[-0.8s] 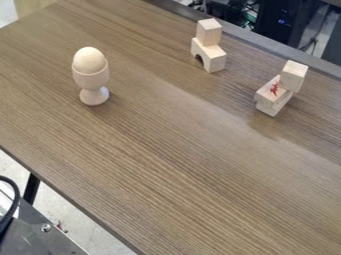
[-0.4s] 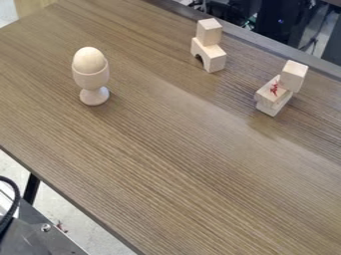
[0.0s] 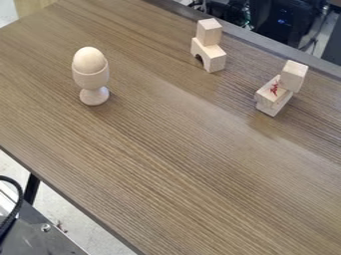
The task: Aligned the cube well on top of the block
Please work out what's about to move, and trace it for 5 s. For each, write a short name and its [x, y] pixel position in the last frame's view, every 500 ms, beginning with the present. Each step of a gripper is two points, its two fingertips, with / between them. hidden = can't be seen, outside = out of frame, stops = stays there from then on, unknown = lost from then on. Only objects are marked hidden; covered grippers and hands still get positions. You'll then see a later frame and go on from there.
black robot gripper: outside [274, 45]/[314, 62] [278, 48]/[318, 64] [277, 54]/[317, 70] [278, 55]/[317, 71] [277, 56]/[316, 72] [272, 65]/[310, 82] [267, 74]/[304, 91] [263, 79]/[299, 96] [260, 84]/[297, 101] [261, 86]/[293, 102]

